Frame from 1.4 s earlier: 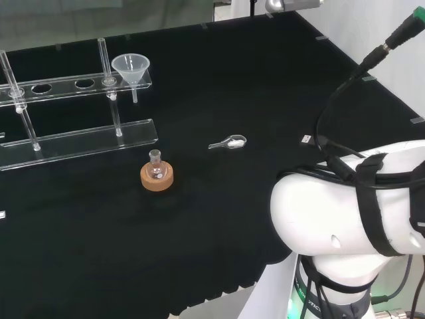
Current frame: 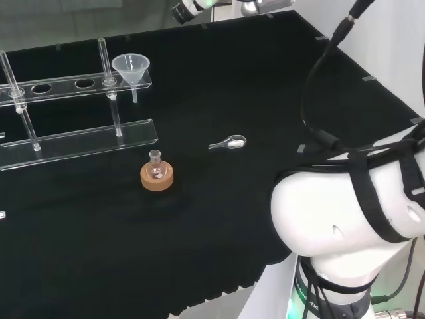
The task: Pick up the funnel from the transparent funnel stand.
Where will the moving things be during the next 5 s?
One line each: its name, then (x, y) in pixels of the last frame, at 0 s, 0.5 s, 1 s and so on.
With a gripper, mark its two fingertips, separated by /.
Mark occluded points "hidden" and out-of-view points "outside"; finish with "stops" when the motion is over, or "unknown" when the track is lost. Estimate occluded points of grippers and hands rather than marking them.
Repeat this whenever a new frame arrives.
robot gripper: (176, 18)/(175, 0) (170, 28)/(169, 0) (161, 37)/(160, 0) (153, 42)/(151, 0) (145, 49)/(140, 0) (134, 56)/(131, 7) (120, 65)/(122, 17) (122, 72)/(123, 29) (125, 79)/(126, 39) (116, 82)/(119, 43) (118, 85)/(119, 48)

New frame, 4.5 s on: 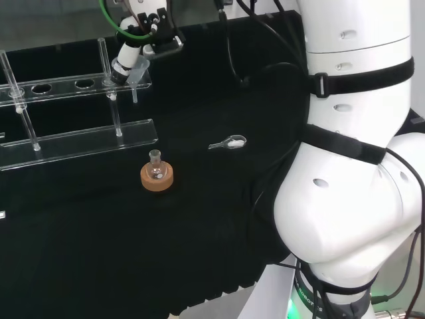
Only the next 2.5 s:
translucent plastic funnel: (131, 70) (131, 71) (131, 71) (131, 72) (133, 69) (132, 54)
robot gripper: (116, 82)/(119, 43) (118, 85)/(119, 48) (121, 85)/(122, 53) (123, 87)/(125, 57) (125, 84)/(126, 55) (125, 72)/(126, 41)

